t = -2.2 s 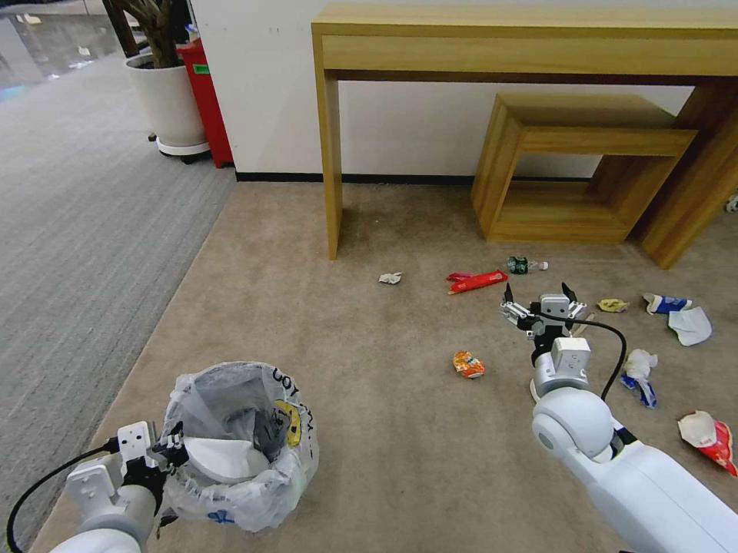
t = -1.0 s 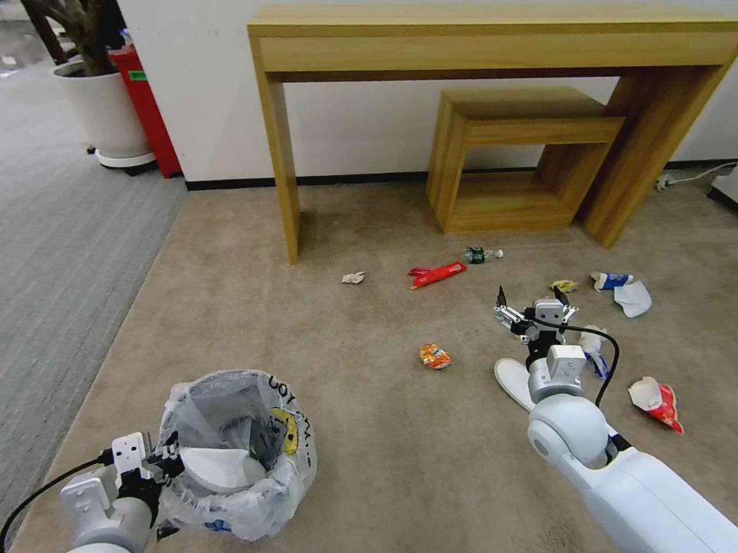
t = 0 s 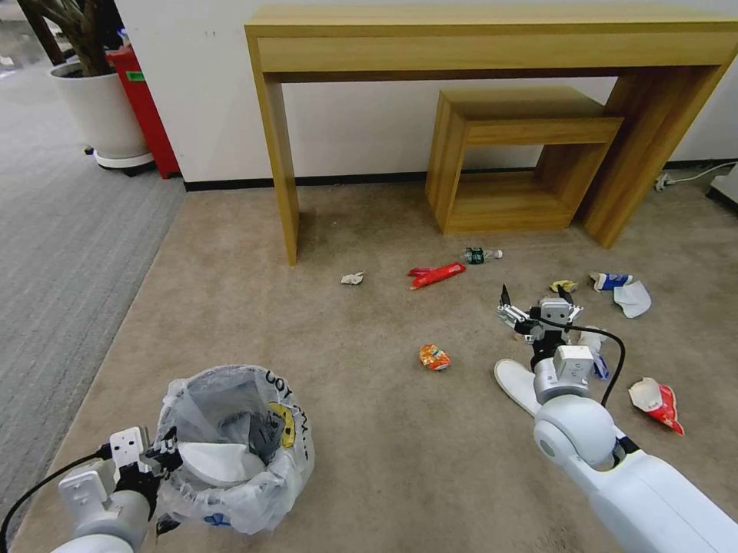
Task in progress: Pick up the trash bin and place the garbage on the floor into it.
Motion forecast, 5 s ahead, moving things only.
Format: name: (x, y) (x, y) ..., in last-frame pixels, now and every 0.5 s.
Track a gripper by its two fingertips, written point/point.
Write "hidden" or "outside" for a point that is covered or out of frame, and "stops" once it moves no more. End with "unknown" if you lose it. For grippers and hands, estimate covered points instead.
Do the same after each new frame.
white slipper: (539, 404) (543, 419) (548, 433) (553, 449) (562, 467) (562, 467) (562, 467) (562, 469) (567, 480) (573, 492) (575, 497)
crushed orange can: (435, 357) (436, 369) (438, 381) (441, 397) (445, 410) (445, 410) (445, 410) (445, 412) (446, 421) (448, 432) (449, 437)
robot's right gripper: (559, 287)/(504, 287) (556, 289)/(502, 289) (553, 290)/(499, 290) (551, 290)/(497, 290) (549, 289)/(495, 289) (551, 288)/(497, 288) (551, 288)/(497, 289) (551, 290)/(497, 290) (544, 289)/(493, 289) (544, 290)/(492, 290) (556, 302)/(503, 304)

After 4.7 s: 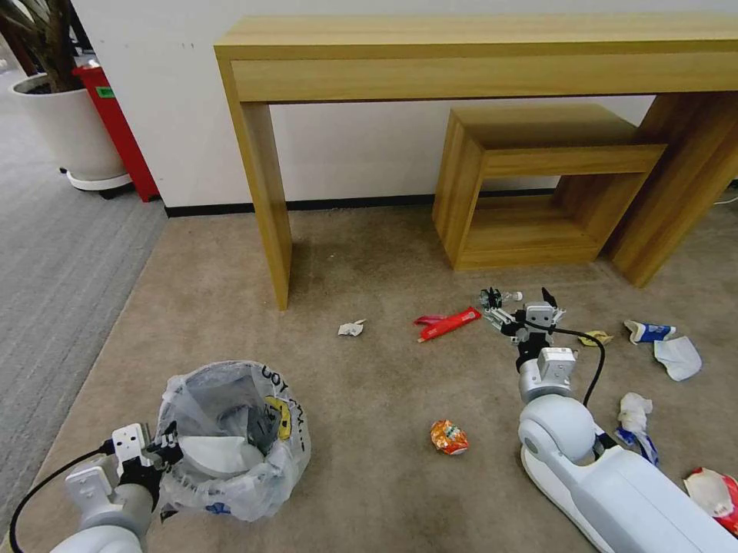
trash bin with plastic liner: (235, 440) (235, 441) (238, 439) (240, 438) (242, 434) (245, 431) (246, 431) (247, 431) (252, 432) (254, 435) (256, 438)
white slipper: (575, 497) (575, 497) (575, 497) (575, 497) (575, 497) (575, 497) (575, 497) (575, 497) (564, 483) (520, 417) (476, 351)
robot's left gripper: (174, 426)/(175, 426) (176, 428)/(176, 427) (179, 425)/(179, 425) (182, 425)/(182, 424) (187, 424)/(188, 424) (190, 428)/(190, 428) (189, 429)/(190, 429) (191, 431)/(191, 431) (199, 432)/(200, 432) stops
robot's right gripper: (544, 290)/(491, 290) (573, 316)/(520, 320) (560, 309)/(513, 332) (575, 334)/(538, 372) (629, 399)/(596, 435) (638, 452)/(600, 478) (605, 462)/(568, 486) (585, 464)/(558, 480) (560, 467)/(553, 471) (539, 447)/(538, 447) (480, 336)/(480, 336)

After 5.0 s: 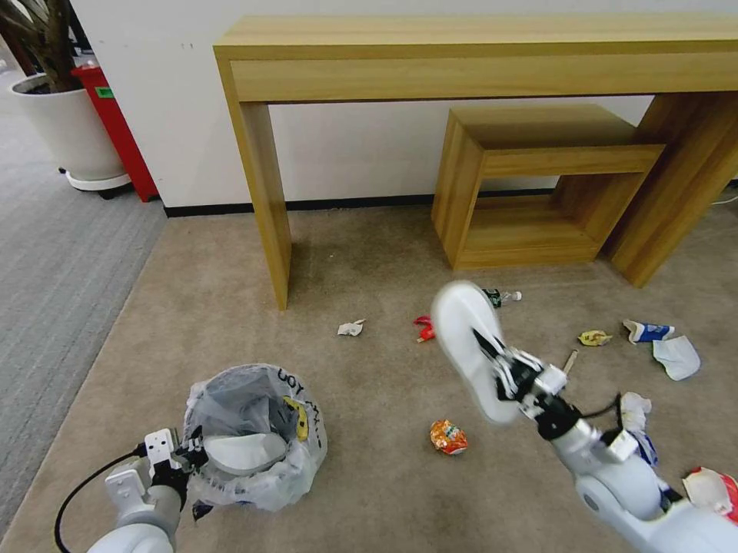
white slipper: (476, 351) (425, 340) (384, 336) (304, 343) (250, 374) (222, 397) (219, 410) (226, 414) (225, 413) (224, 418) (227, 420)
robot's left gripper: (200, 432)/(200, 431) (208, 419)/(208, 419) (213, 413)/(213, 413) (207, 419)/(207, 419) (205, 422)/(205, 421) (205, 421)/(206, 420) (205, 417)/(206, 417) (205, 415)/(205, 415) (204, 413)/(205, 413) (203, 420)/(203, 420) (202, 422)/(202, 422)
robot's right gripper: (480, 336)/(480, 336) (417, 327)/(417, 327) (386, 317)/(385, 317) (290, 324)/(290, 324) (242, 360)/(242, 360) (207, 395)/(206, 395) (212, 387)/(205, 403) (235, 367)/(214, 418) (285, 315)/(260, 371) (422, 279)/(380, 299) (502, 340)/(456, 349)

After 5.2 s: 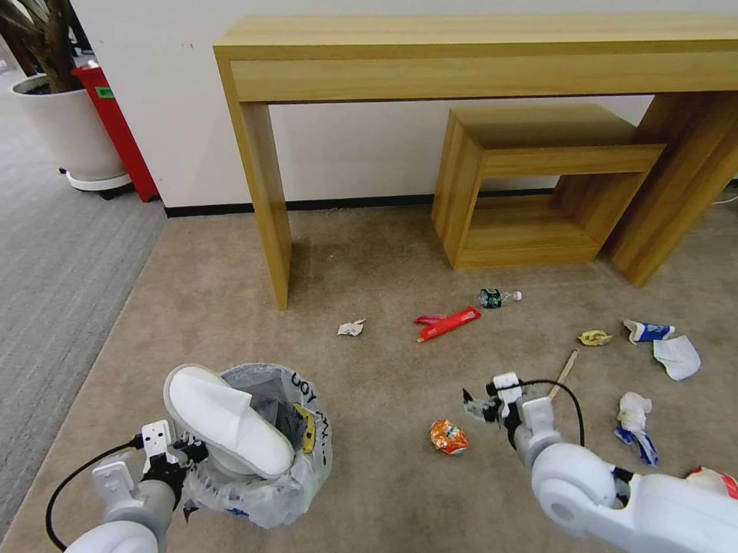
crushed orange can: (449, 437) (449, 437) (449, 437) (449, 437) (449, 436) (453, 432) (438, 391) (334, 280) (279, 335) (259, 371) (262, 394)
robot's right gripper: (507, 369)/(461, 380) (518, 403)/(473, 417) (486, 438)/(451, 462) (460, 431)/(429, 455) (454, 429)/(433, 445) (451, 430)/(443, 436) (431, 383)/(426, 385) (341, 290)/(336, 293) (266, 339)/(261, 344) (271, 414)/(267, 420) (278, 437)/(274, 443)

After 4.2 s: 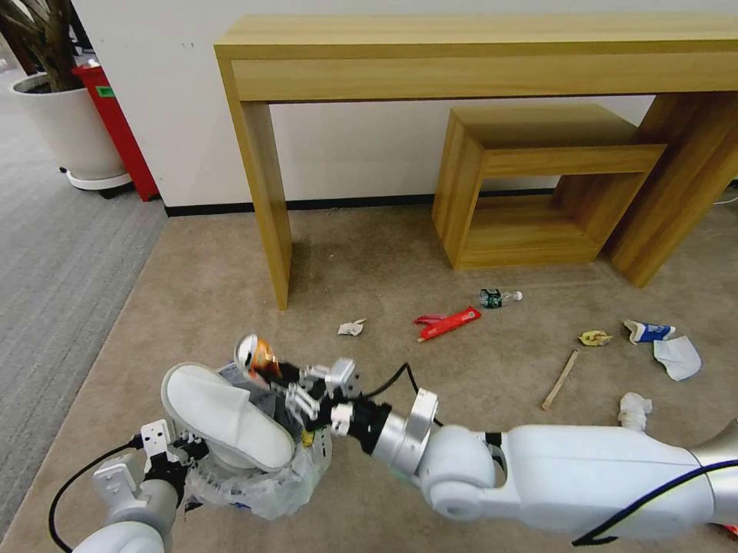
trash bin with plastic liner: (257, 440) (260, 439) (262, 438) (264, 438) (262, 442) (254, 444) (248, 434) (246, 429) (236, 432) stops
white slipper: (226, 416) (234, 415) (242, 413) (250, 413) (261, 414) (256, 417) (253, 409) (249, 403) (243, 409) stops
crushed orange can: (257, 357) (260, 380) (264, 403) (271, 422) (293, 423) (284, 429) (279, 419) (276, 415) (269, 416) stops
robot's left gripper: (203, 421)/(203, 420) (202, 419)/(202, 419) (206, 420)/(206, 420) (208, 422)/(208, 422) (204, 427)/(205, 427) (196, 427)/(196, 427) (191, 417)/(191, 417) (187, 413)/(187, 413) (178, 415)/(179, 415) (178, 422)/(178, 422) (174, 421)/(174, 421)
robot's right gripper: (267, 375)/(262, 380) (279, 426)/(274, 432) (270, 434)/(266, 440) (274, 416)/(266, 426) (283, 377)/(252, 409) (372, 264)/(327, 275) (509, 249)/(462, 247) (566, 265)/(517, 258) (578, 292)/(526, 286) (590, 307)/(536, 303) (582, 307)/(529, 305)

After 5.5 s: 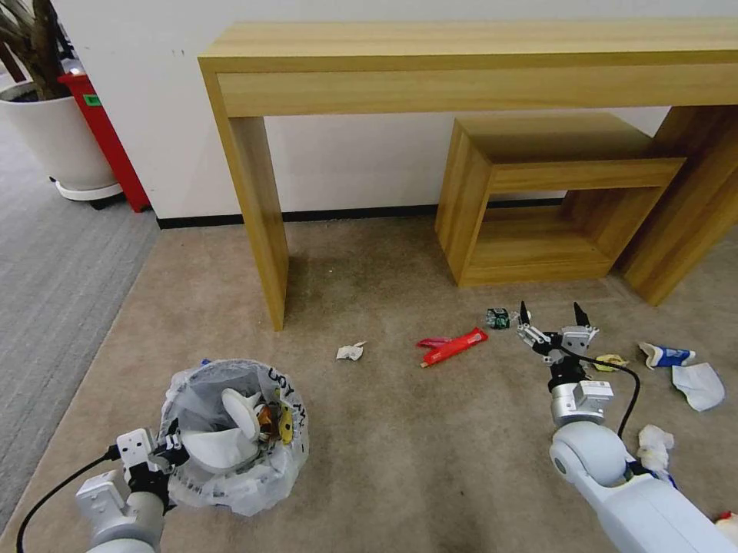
white slipper: (242, 415) (242, 415) (242, 415) (244, 415) (243, 416) (245, 420) (245, 424) (245, 428) stops
robot's left gripper: (176, 423)/(176, 423) (177, 423)/(177, 423) (177, 423)/(177, 423) (179, 422)/(179, 422) (177, 422)/(177, 422) (178, 425)/(178, 425) (178, 430)/(178, 430) stops
robot's right gripper: (576, 305)/(523, 304) (572, 306)/(519, 305) (567, 306)/(515, 306) (561, 301)/(509, 300) (559, 300)/(508, 300) (544, 305)/(494, 306) (486, 364)/(442, 357) (421, 408)/(380, 409) (375, 417)/(336, 424) (381, 407)/(345, 418) (377, 405)/(345, 423)

